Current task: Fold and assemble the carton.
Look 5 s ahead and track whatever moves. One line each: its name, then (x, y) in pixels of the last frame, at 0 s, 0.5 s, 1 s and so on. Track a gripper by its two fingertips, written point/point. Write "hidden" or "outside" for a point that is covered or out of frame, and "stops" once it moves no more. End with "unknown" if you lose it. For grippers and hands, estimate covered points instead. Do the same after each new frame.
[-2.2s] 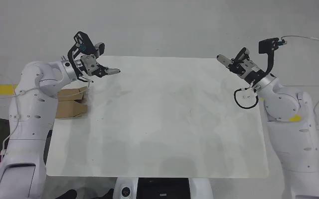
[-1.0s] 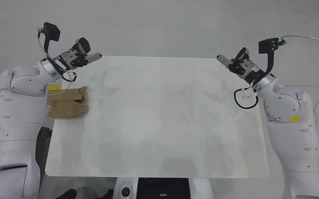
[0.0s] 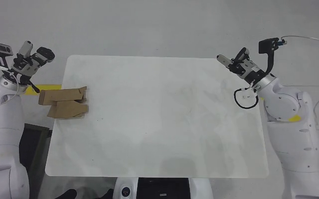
brown cardboard carton: (65, 102) (65, 102) (65, 102) (65, 102) (65, 102) (63, 100) (56, 85) (67, 62) (100, 63) (124, 81) (137, 96)
robot's left gripper: (50, 51)/(28, 43) (30, 66)/(6, 56) (20, 85)/(0, 73) (31, 101)/(21, 86) (45, 104)/(39, 91) (46, 97)/(45, 94) (26, 75)/(26, 75) (39, 43)/(39, 42) (90, 39)/(90, 39) (125, 58)/(125, 58) (136, 70)/(136, 70)
robot's right gripper: (217, 57)/(237, 50) (217, 57)/(237, 50) (217, 57)/(237, 50) (217, 57)/(237, 50) (217, 57)/(237, 50) (217, 57)/(237, 50) (217, 57)/(237, 50) (217, 57)/(237, 50) (217, 57)/(237, 50) (217, 58)/(236, 51) (193, 73)/(203, 65)

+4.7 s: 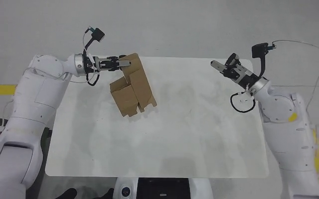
brown cardboard carton: (133, 88) (140, 101) (144, 106) (146, 104) (147, 102) (149, 100) (157, 86) (162, 78) (160, 78) (159, 76) (158, 91)
robot's left gripper: (131, 63)/(131, 63) (142, 77)/(142, 77) (149, 81)/(149, 81) (150, 79)/(151, 79) (151, 80)/(151, 80) (143, 64)/(141, 68) (133, 70)/(133, 77) (141, 82)/(141, 91) (144, 85)/(142, 87) (145, 83)/(145, 83) (142, 89)/(142, 89)
robot's right gripper: (211, 63)/(226, 57) (184, 78)/(191, 70) (168, 96)/(168, 85) (157, 104)/(156, 94) (152, 102)/(152, 102) (155, 95)/(155, 95) (169, 74)/(169, 74) (170, 72)/(170, 73) (167, 73)/(167, 73) (168, 72)/(168, 72) (190, 79)/(185, 78)

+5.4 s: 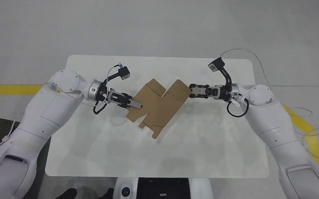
brown cardboard carton: (158, 106) (159, 115) (159, 118) (158, 117) (157, 115) (159, 109) (161, 97) (161, 89) (160, 87) (158, 89) (157, 90)
robot's left gripper: (142, 107)/(142, 107) (142, 113)/(142, 113) (143, 117)/(143, 117) (142, 115)/(142, 115) (142, 114)/(142, 114) (140, 111)/(141, 111) (133, 93)/(129, 88) (137, 90)/(133, 84) (135, 88)/(129, 79) (136, 85)/(131, 74) (136, 84)/(133, 71)
robot's right gripper: (193, 91)/(187, 91) (190, 93)/(185, 94) (182, 100)/(177, 101) (180, 105)/(176, 105) (174, 107)/(173, 107) (174, 105)/(174, 105) (180, 93)/(180, 93) (177, 87)/(177, 87) (177, 86)/(177, 86) (174, 87)/(174, 87) (172, 88)/(172, 88)

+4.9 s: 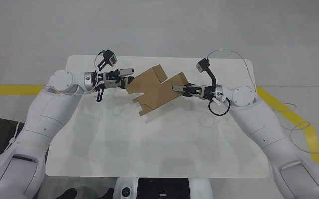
brown cardboard carton: (157, 90) (157, 90) (158, 90) (158, 90) (157, 91) (152, 93) (151, 98) (151, 102) (151, 103) (152, 103) (155, 103)
robot's left gripper: (136, 84)/(132, 70) (138, 84)/(137, 75) (139, 87)/(140, 81) (140, 87)/(141, 85) (141, 85)/(141, 85) (140, 86)/(140, 86) (142, 95)/(142, 95) (141, 97)/(141, 97) (141, 97)/(141, 97) stops
robot's right gripper: (172, 88)/(172, 88) (173, 88)/(173, 88) (173, 88)/(173, 88) (173, 89)/(173, 89) (174, 89)/(174, 89) (191, 85)/(190, 85) (171, 91)/(168, 88) (165, 93)/(164, 91) (160, 96)/(160, 95) (155, 98)/(155, 97) (152, 98)/(152, 98)

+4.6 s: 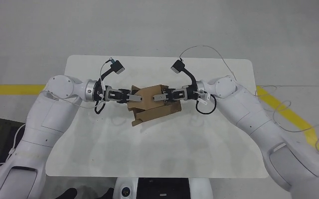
brown cardboard carton: (153, 103) (155, 102) (157, 100) (158, 97) (156, 97) (151, 97) (153, 99) (155, 102) (158, 104) (154, 111) (150, 114)
robot's left gripper: (142, 99)/(142, 99) (142, 99)/(142, 99) (139, 98)/(139, 98) (137, 98)/(133, 94) (138, 95)/(129, 90) (142, 96)/(136, 94) (142, 95)/(139, 96) (140, 94)/(136, 94) (139, 94)/(139, 94) stops
robot's right gripper: (154, 98)/(153, 98) (152, 98)/(152, 98) (153, 95)/(153, 95) (154, 92)/(154, 92) (150, 93)/(150, 93) (145, 93)/(145, 93) (142, 93)/(142, 93) (152, 90)/(152, 90) (153, 100)/(153, 100) (148, 109)/(148, 109) (144, 111)/(144, 111)

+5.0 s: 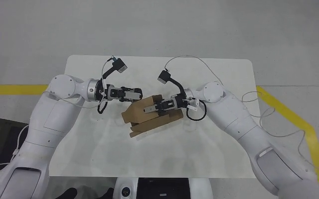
brown cardboard carton: (150, 114) (159, 101) (159, 91) (157, 85) (153, 81) (149, 80) (149, 78) (154, 79) (165, 86) (173, 95) (172, 96)
robot's left gripper: (142, 96)/(140, 96) (138, 91)/(137, 90) (141, 95)/(139, 96) (143, 100)/(141, 102) (145, 102)/(143, 104) (144, 99)/(141, 101) (142, 97)/(140, 97) (142, 97)/(140, 98) (135, 91)/(133, 93) (126, 84)/(131, 89) (132, 86)/(141, 96)
robot's right gripper: (144, 111)/(144, 111) (153, 96)/(153, 96) (155, 86)/(155, 86) (155, 78)/(155, 78) (147, 80)/(147, 80) (145, 80)/(145, 80) (144, 81)/(144, 81) (145, 80)/(145, 80) (162, 84)/(162, 84) (172, 93)/(171, 93) (171, 95)/(171, 95)

